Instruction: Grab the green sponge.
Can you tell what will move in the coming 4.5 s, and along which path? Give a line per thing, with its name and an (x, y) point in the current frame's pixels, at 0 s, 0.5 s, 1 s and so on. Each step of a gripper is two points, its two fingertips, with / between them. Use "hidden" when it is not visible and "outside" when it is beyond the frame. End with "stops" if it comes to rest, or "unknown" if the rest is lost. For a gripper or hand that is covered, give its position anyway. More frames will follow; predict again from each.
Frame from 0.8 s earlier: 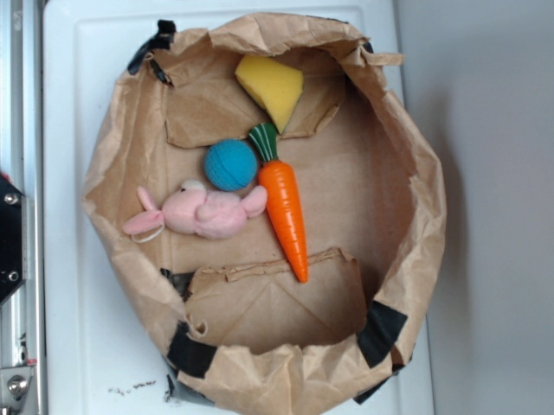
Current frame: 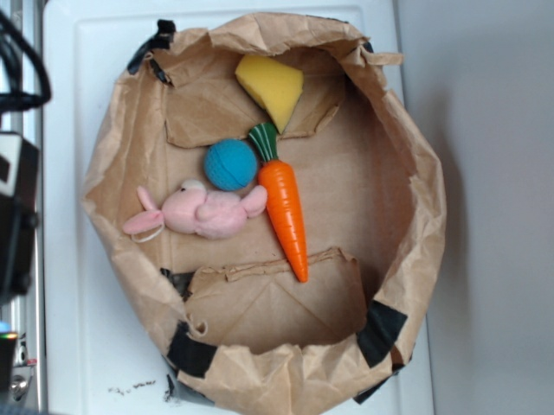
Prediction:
yellow-green sponge: (272, 88) (272, 88) (272, 88) hidden hidden hidden hidden hidden hidden (254, 127)
orange toy carrot: (282, 201) (282, 201) (282, 201) (282, 201) (282, 201) (282, 201) (290, 204) (307, 209) (329, 217) (327, 220)
blue ball: (230, 164) (230, 164) hidden (230, 164) (230, 164) (230, 164) (238, 164) (251, 164) (254, 166) (237, 164)
black robot gripper: outside outside (177, 160)/(242, 182) (249, 149)/(314, 172) (260, 130)/(324, 153) (243, 111)/(307, 134) (243, 104)/(305, 127) (255, 105)/(311, 125) (271, 115)/(310, 129) (248, 117)/(289, 131)

